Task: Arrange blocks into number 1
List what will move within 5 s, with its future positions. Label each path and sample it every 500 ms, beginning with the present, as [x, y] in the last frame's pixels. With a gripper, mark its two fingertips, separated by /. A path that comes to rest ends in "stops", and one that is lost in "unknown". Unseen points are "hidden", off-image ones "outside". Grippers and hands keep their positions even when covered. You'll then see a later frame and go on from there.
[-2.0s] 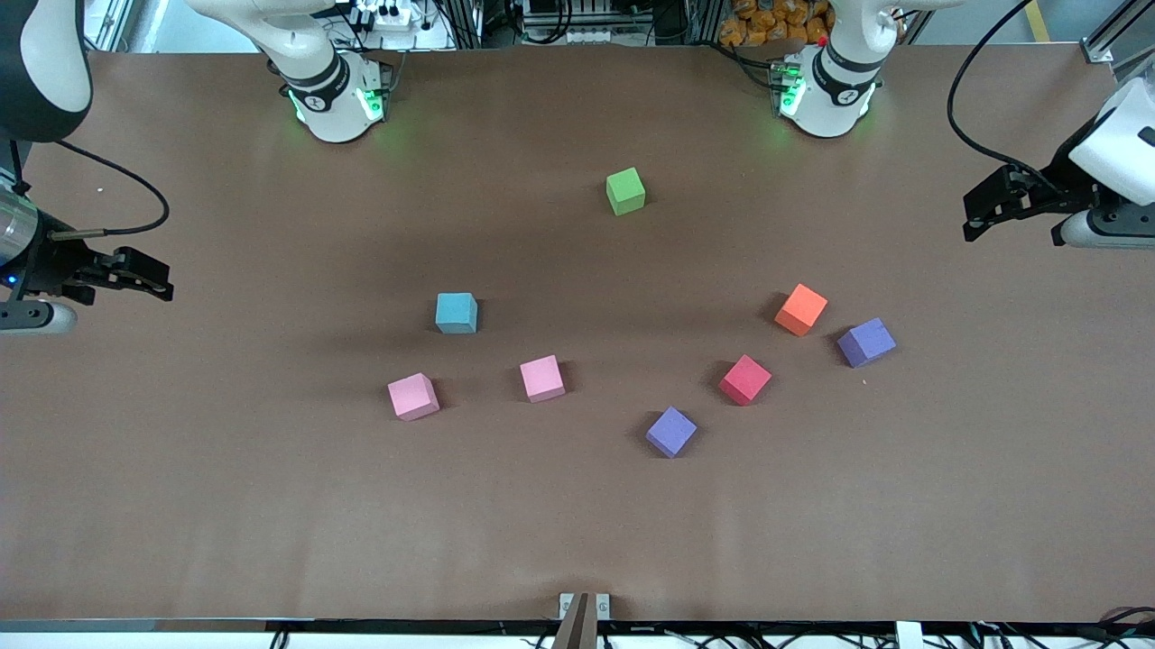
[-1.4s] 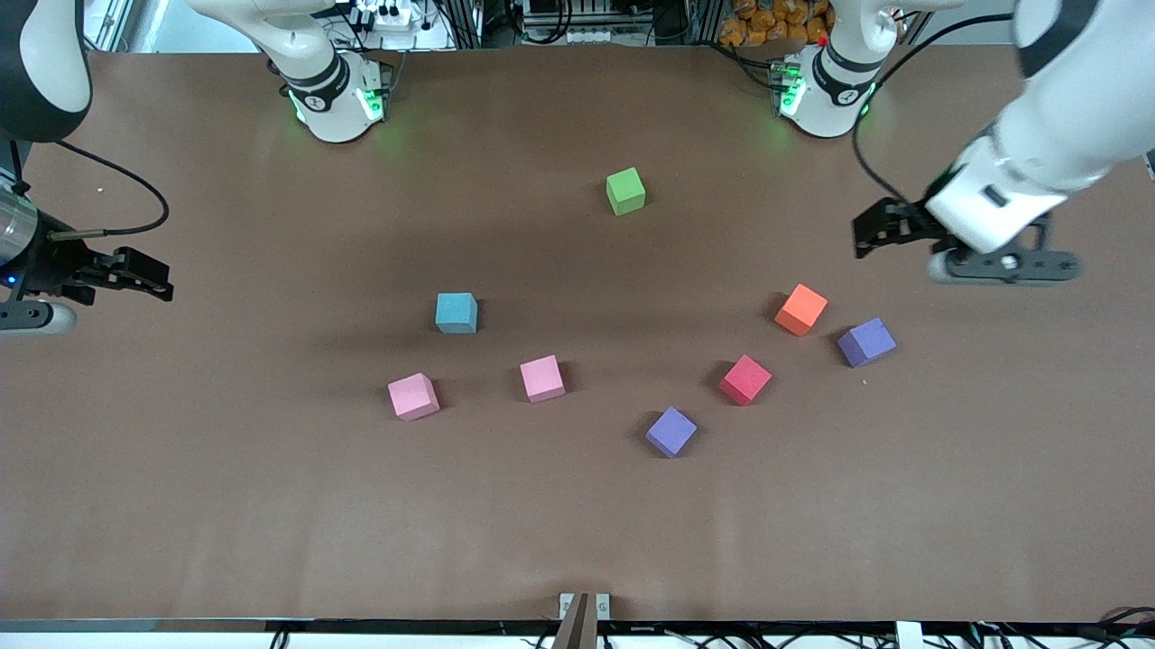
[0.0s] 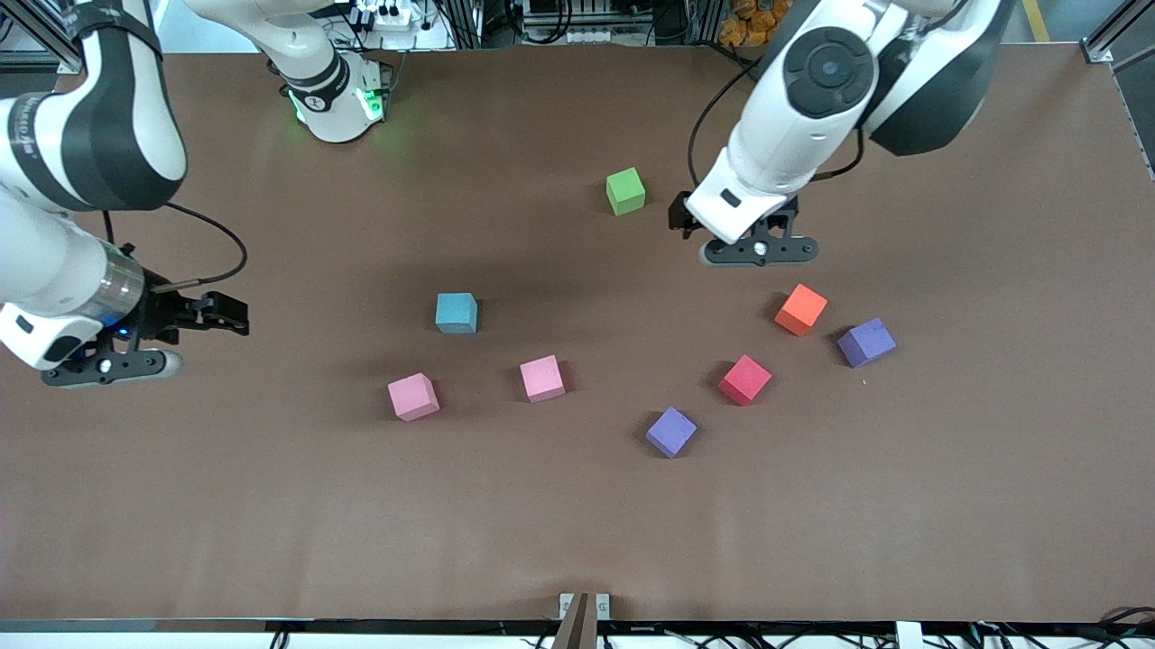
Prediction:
green cube: [624, 191] [624, 191] hidden hidden hidden hidden [624, 191] hidden hidden hidden [597, 191]
robot's left gripper: [687, 234]/[749, 232] [638, 233]/[697, 229] [618, 227]/[673, 222] [599, 217]/[649, 211] [599, 212]/[645, 205] [598, 201]/[642, 192] [598, 194]/[641, 186] [605, 193]/[647, 185] [598, 186]/[625, 184] [584, 184]/[611, 183] [576, 187]/[609, 186]
robot's right gripper: [179, 337]/[244, 329] [253, 348]/[313, 343] [321, 348]/[376, 343] [371, 313]/[422, 313] [403, 300]/[452, 298] [422, 305]/[469, 301] [434, 309]/[480, 306] [440, 311]/[477, 309] [443, 313]/[473, 311] [429, 314]/[461, 312] [433, 288]/[465, 290]

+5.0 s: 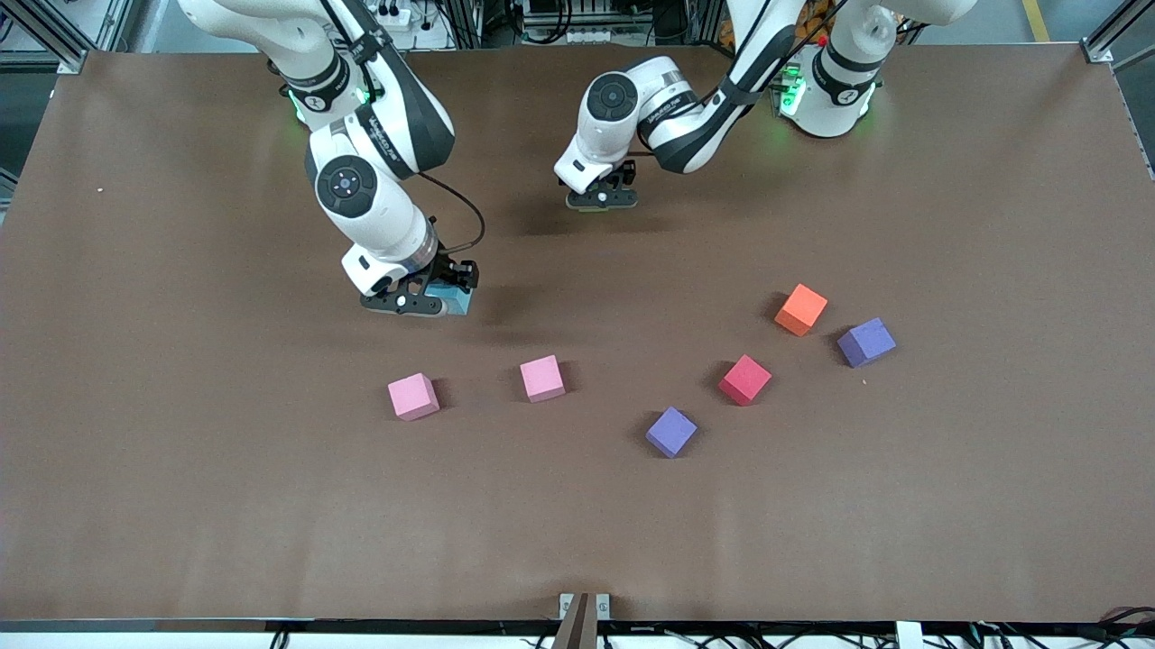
light blue cube: [451, 296] [475, 279] [527, 246] [582, 227] [587, 225] [592, 223] stops
robot's left gripper: [574, 188]/[609, 187] [575, 226]/[620, 220] [661, 288]/[710, 279] [728, 329]/[779, 323] [745, 351]/[794, 342] [730, 372]/[776, 356] [722, 374]/[763, 353] [732, 384]/[772, 360] [724, 385]/[764, 361] [727, 384]/[762, 364] [737, 385]/[763, 370]
robot's right gripper: [434, 286]/[466, 289] [452, 274]/[484, 277] [513, 236]/[545, 234] [570, 223]/[600, 219] [583, 212]/[612, 209] [576, 211]/[610, 208] [570, 220]/[615, 219] [502, 286]/[549, 295] [468, 333]/[507, 356] [439, 355]/[471, 387] [461, 351]/[489, 385]

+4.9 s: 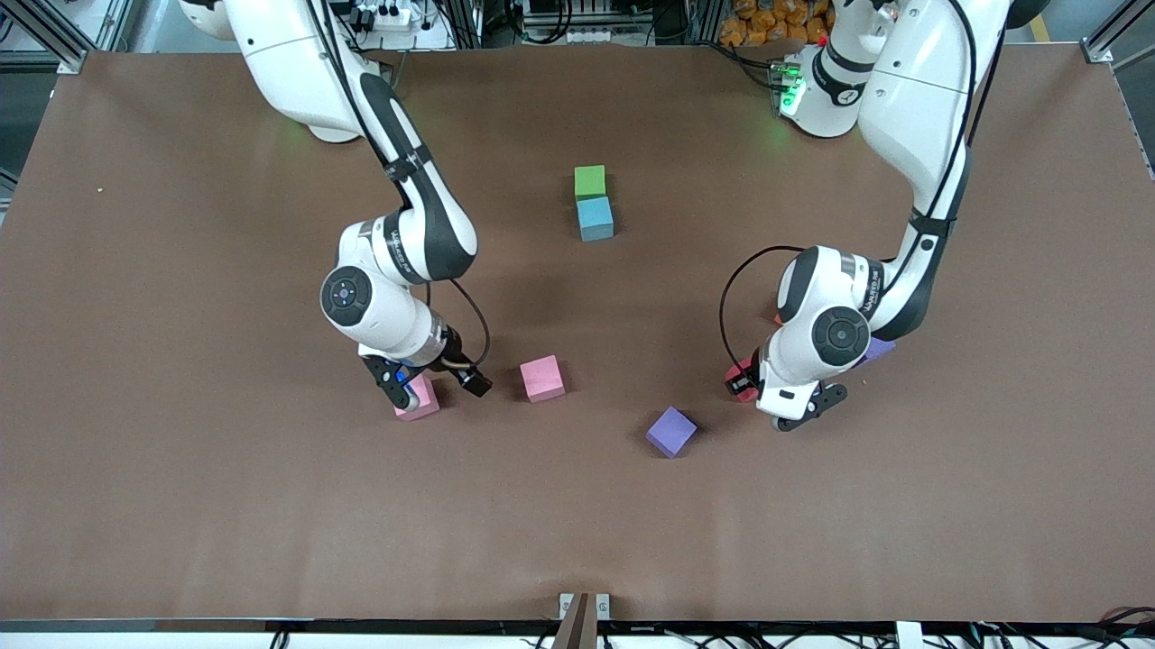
red cube: [747, 379] hidden hidden [621, 287] [607, 270] [600, 257] [595, 249] stops
pink cube: [541, 377] [541, 377] [541, 377] [541, 377] [541, 377] [541, 377] [543, 376] [547, 372] [558, 360] [573, 340] [590, 304]
robot's left gripper: [736, 384]/[762, 369] [705, 370]/[734, 360] [639, 310]/[669, 308] [600, 270]/[629, 273] [590, 259]/[619, 259] [579, 246]/[608, 245] [573, 242]/[606, 242] [576, 262]/[622, 258] [661, 326]/[710, 314] [759, 364]/[806, 342] [810, 341]/[852, 314]
robot's right gripper: [456, 351]/[485, 385] [484, 358]/[511, 392] [490, 362]/[514, 398] [504, 361]/[526, 398] [514, 360]/[534, 397] [515, 361]/[535, 397] [524, 359]/[545, 395] [533, 364]/[548, 390] [551, 360]/[568, 379] [546, 345]/[577, 350] [575, 304]/[606, 302]

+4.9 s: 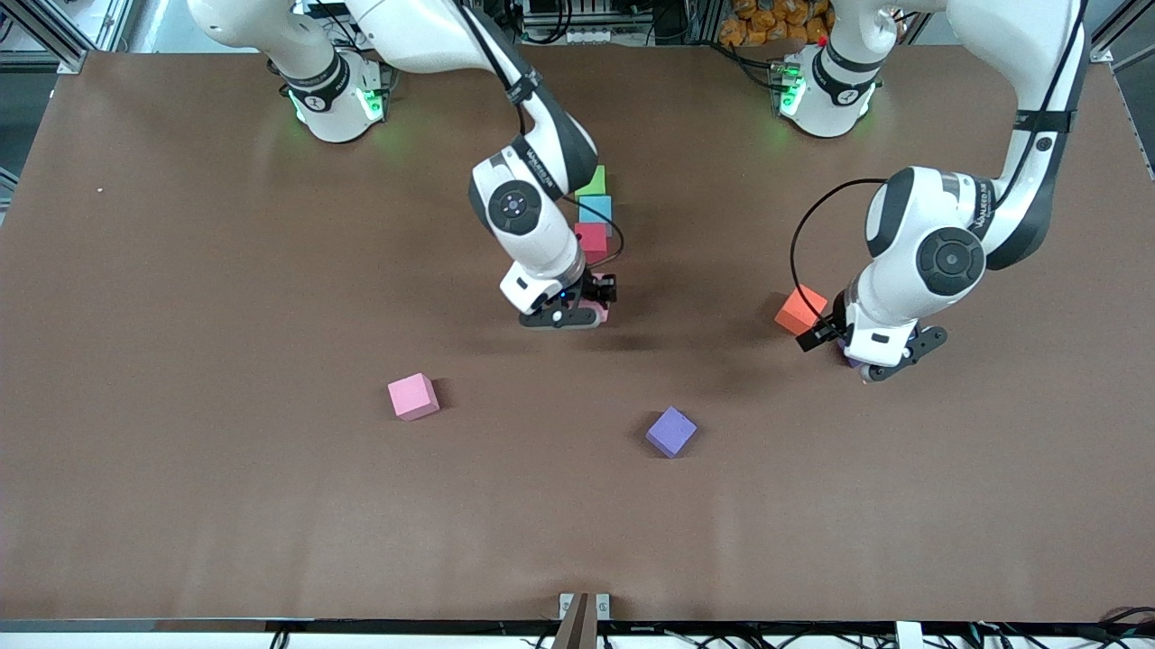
pink cube: [588, 308] [587, 291] [590, 276] [594, 268] stops
orange cube: [801, 308] [801, 308] [800, 310] [799, 310] [799, 310] [790, 316] [775, 325] [729, 328] [682, 331] [631, 328] hidden
robot's left gripper: [807, 343]/[849, 316] [809, 334]/[845, 304] [807, 323]/[839, 291] [805, 322]/[835, 289] [799, 326]/[828, 293] [792, 328]/[816, 302] [766, 337]/[791, 321] [707, 349]/[737, 340] [662, 340]/[694, 339] [616, 329]/[647, 331] [588, 316]/[619, 318]
robot's right gripper: [572, 308]/[603, 307] [569, 292]/[599, 290] [575, 281]/[605, 279] [577, 271]/[613, 267] [558, 289]/[604, 288] [467, 341]/[516, 344] [365, 345]/[422, 348] [290, 327]/[351, 326] [242, 322]/[305, 319] [221, 322]/[285, 319] [159, 308]/[228, 304]

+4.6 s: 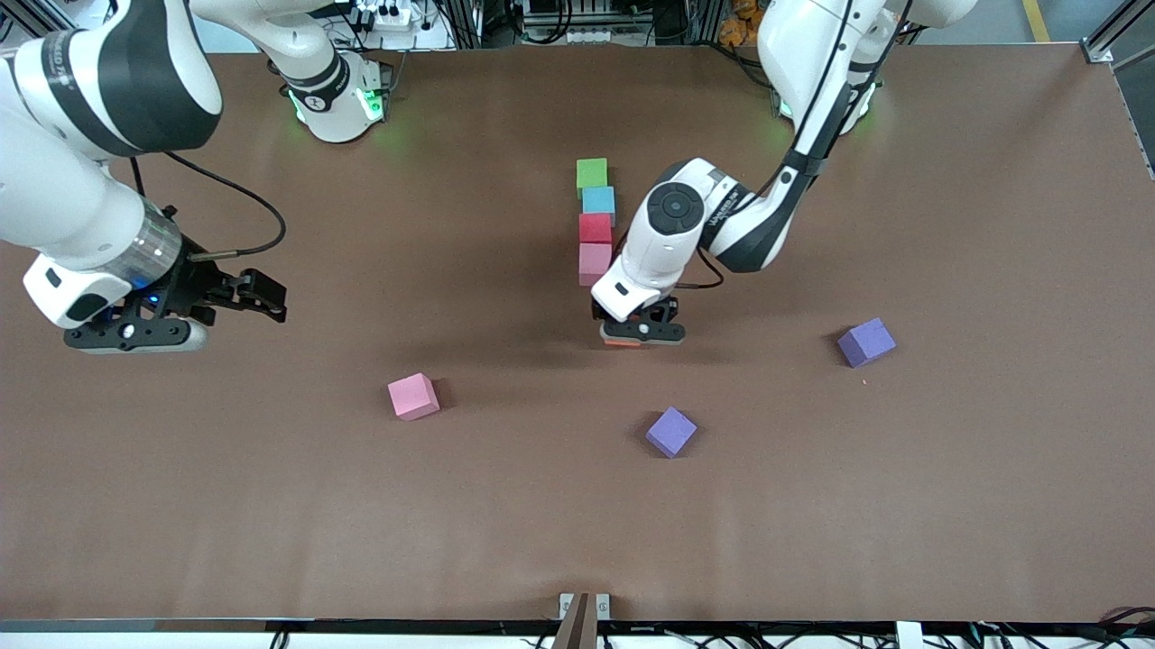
orange cube: [623, 326] hidden [606, 305] [605, 302] [603, 299] [601, 295] stops
robot's left gripper: [608, 325]/[639, 328] [589, 314]/[620, 316] [590, 302]/[621, 303] [584, 298]/[614, 299] [581, 295]/[611, 296] [579, 292]/[621, 293] [604, 315]/[656, 311] [726, 312]/[788, 307] [922, 288]/[990, 283] [957, 273]/[1030, 267] [975, 240]/[1051, 233]
robot's right gripper: [216, 319]/[281, 316] [152, 307]/[221, 302] [128, 301]/[198, 297] [115, 301]/[185, 298] [115, 301]/[185, 298] [116, 301]/[186, 298] [116, 301]/[186, 298] [116, 301]/[186, 298] [103, 301]/[176, 299] stops

